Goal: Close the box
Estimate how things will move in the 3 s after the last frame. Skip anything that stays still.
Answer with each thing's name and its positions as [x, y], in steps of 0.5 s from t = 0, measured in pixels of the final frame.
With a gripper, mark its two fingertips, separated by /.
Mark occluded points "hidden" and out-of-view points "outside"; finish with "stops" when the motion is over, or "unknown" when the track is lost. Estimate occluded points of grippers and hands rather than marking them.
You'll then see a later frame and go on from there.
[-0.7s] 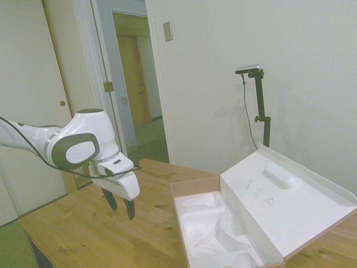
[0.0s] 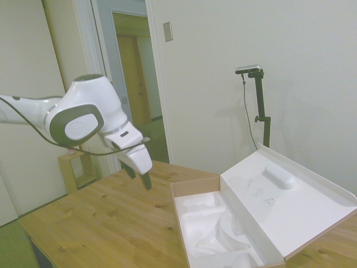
gripper: [149, 189]/[136, 179] [207, 148]/[192, 136] [288, 137]/[266, 124] [346, 146]/[316, 135] outside/[344, 160] outside/[333, 188] [290, 168]/[272, 152]

